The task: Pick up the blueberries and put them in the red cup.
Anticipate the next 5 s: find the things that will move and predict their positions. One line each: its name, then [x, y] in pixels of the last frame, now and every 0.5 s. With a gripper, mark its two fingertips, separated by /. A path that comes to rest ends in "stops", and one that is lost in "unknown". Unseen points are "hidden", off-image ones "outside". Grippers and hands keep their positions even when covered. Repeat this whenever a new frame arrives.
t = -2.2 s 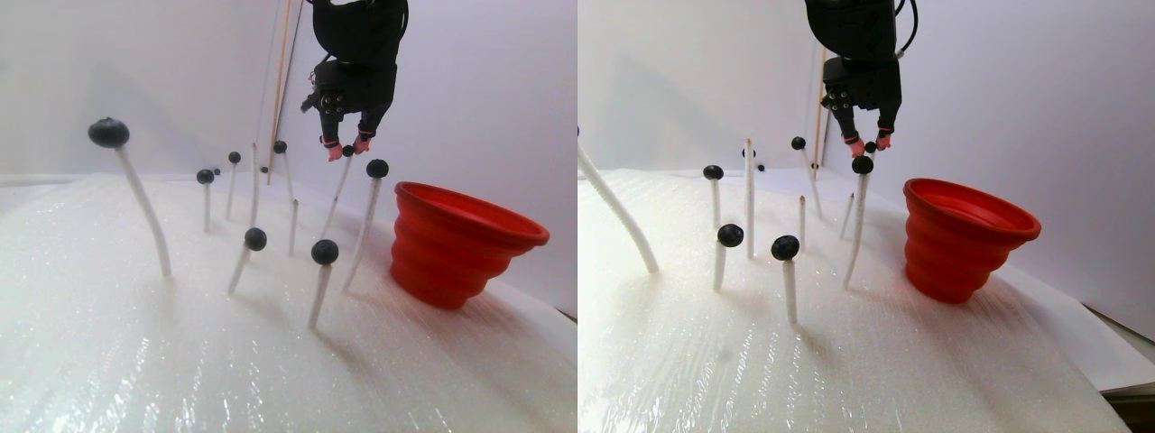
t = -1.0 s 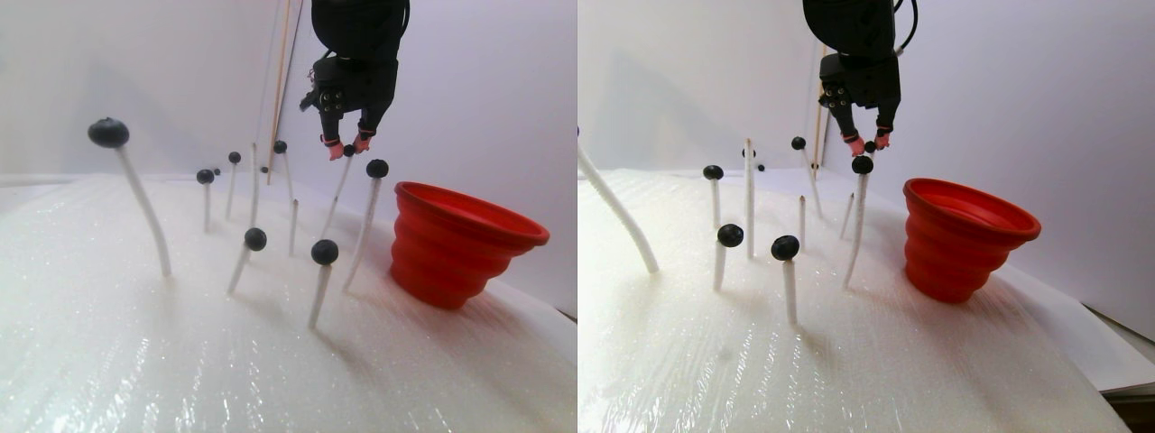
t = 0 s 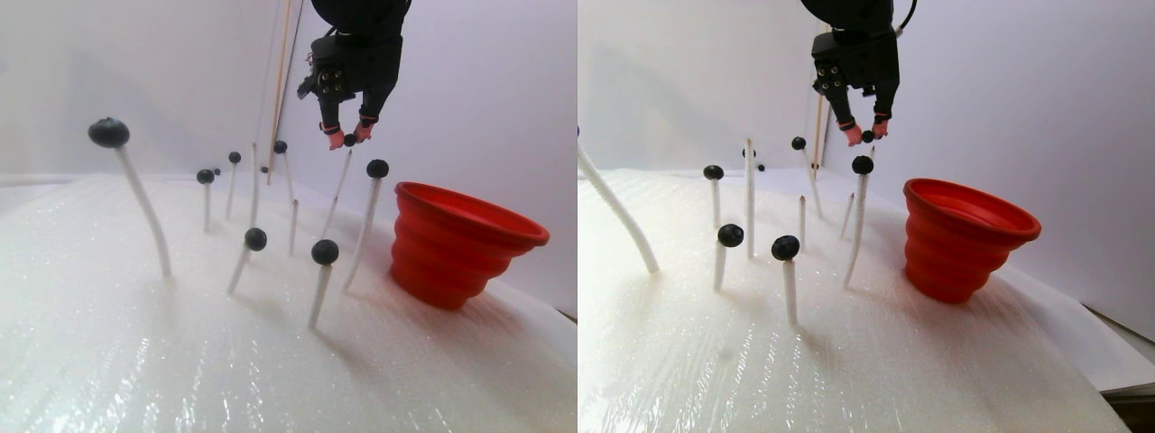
blueberry: [350, 139] [384, 133] [417, 132] [449, 134] [467, 132] hidden hidden hidden hidden hidden hidden
black gripper with pink fingertips: [337, 144]/[359, 139] [371, 140]/[395, 133] [403, 139]/[431, 132] [432, 142]/[464, 135] [446, 141]/[481, 134] [437, 142]/[476, 134] [428, 142]/[470, 135] [401, 126]/[444, 121] [384, 118]/[428, 113] [376, 126]/[422, 121] [370, 137]/[416, 133]

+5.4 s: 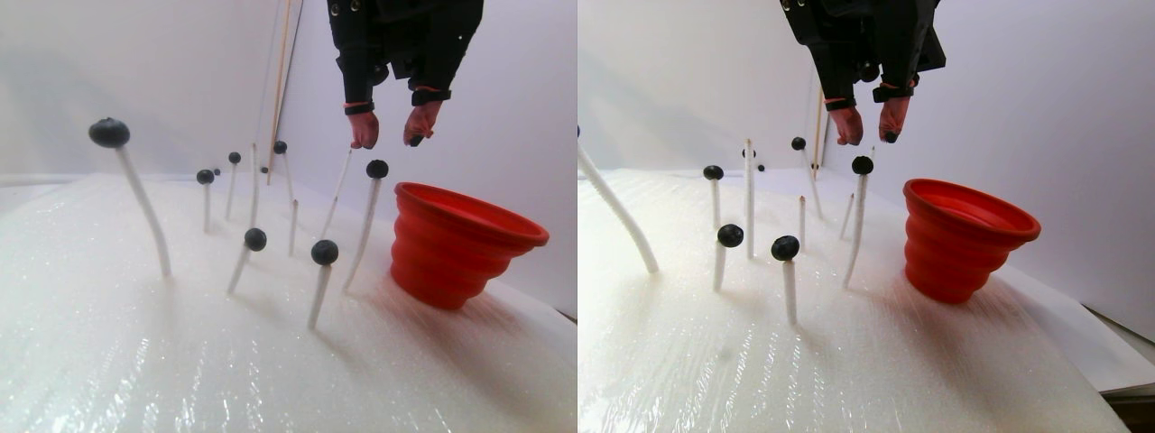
blueberry: [377, 168] [377, 168] [377, 168] [377, 168] [380, 168] [381, 163] [386, 151] [394, 136] [416, 130] [442, 134] [455, 135]
black gripper with pink fingertips: [365, 146]/[412, 143] [360, 162]/[407, 159] [355, 177]/[403, 175] [354, 180]/[400, 179] [359, 181]/[399, 180] [362, 177]/[397, 175] [366, 165]/[400, 162] [375, 152]/[408, 147] [396, 146]/[431, 142] [423, 150]/[458, 144] [435, 153]/[472, 147]

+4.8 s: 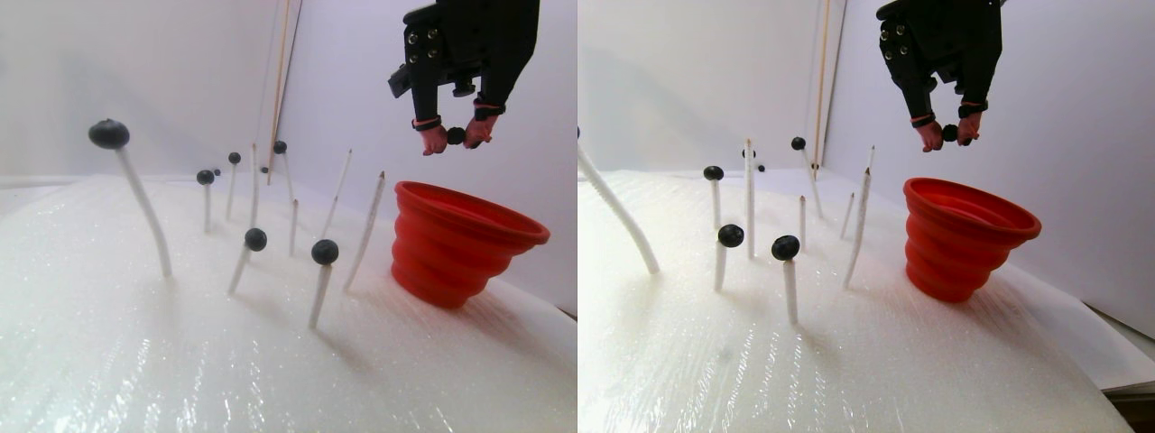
black gripper with pink fingertips: [437, 150]/[471, 144] [432, 157]/[474, 151] [430, 161]/[475, 153] [408, 158]/[450, 152] [366, 153]/[405, 147] [335, 147]/[372, 142] [308, 142]/[343, 136] [280, 136]/[314, 131] [270, 140]/[302, 135] [266, 139]/[296, 133] [268, 145]/[294, 140]

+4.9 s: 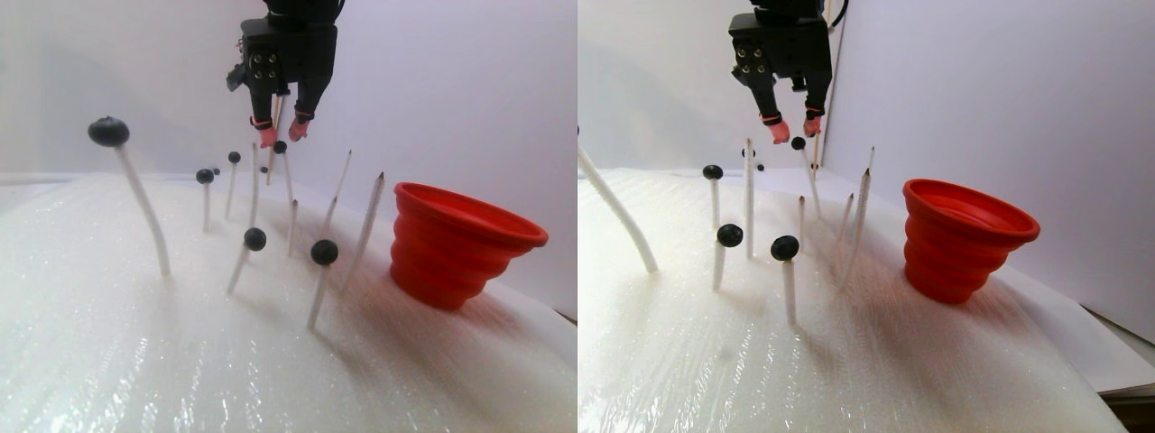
blueberry: [280, 146] [280, 146] [280, 146] [280, 147] [281, 148] [280, 145] [279, 139] [285, 135] [302, 135] [327, 129] [357, 126]
black gripper with pink fingertips: [269, 144]/[294, 139] [266, 149]/[292, 143] [265, 153]/[291, 145] [266, 156]/[292, 148] [269, 156]/[292, 149] [269, 152]/[291, 145] [267, 146]/[290, 139] [272, 143]/[296, 136] [287, 144]/[312, 137] [312, 138]/[339, 131] [341, 136]/[370, 128]

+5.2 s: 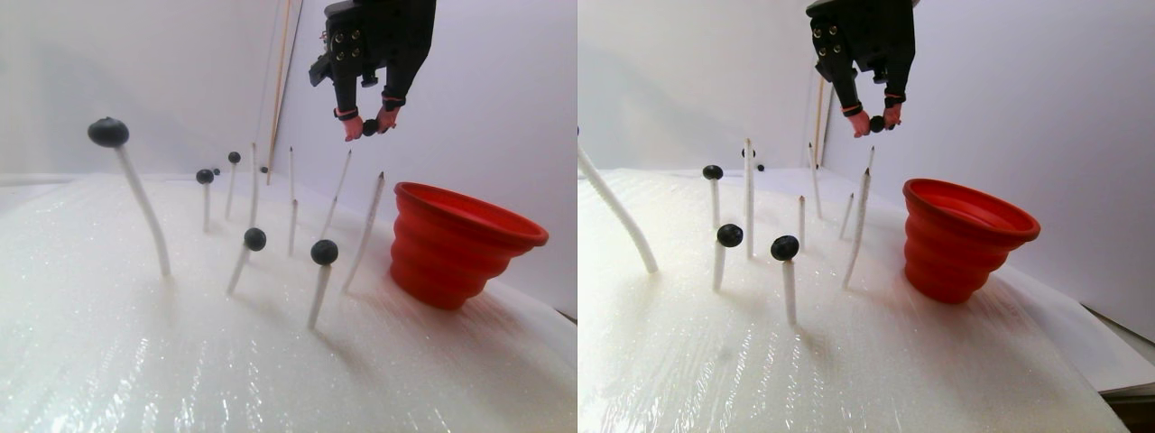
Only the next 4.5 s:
blueberry: [370, 126] [412, 119] [442, 125] hidden hidden hidden hidden hidden hidden hidden
black gripper with pink fingertips: [354, 137]/[383, 128] [395, 128]/[426, 119] [422, 136]/[458, 128] [426, 140]/[467, 132] [424, 141]/[468, 132] [413, 138]/[456, 131] [383, 135]/[427, 130] [355, 133]/[401, 128] [333, 136]/[383, 133] [323, 149]/[378, 145]

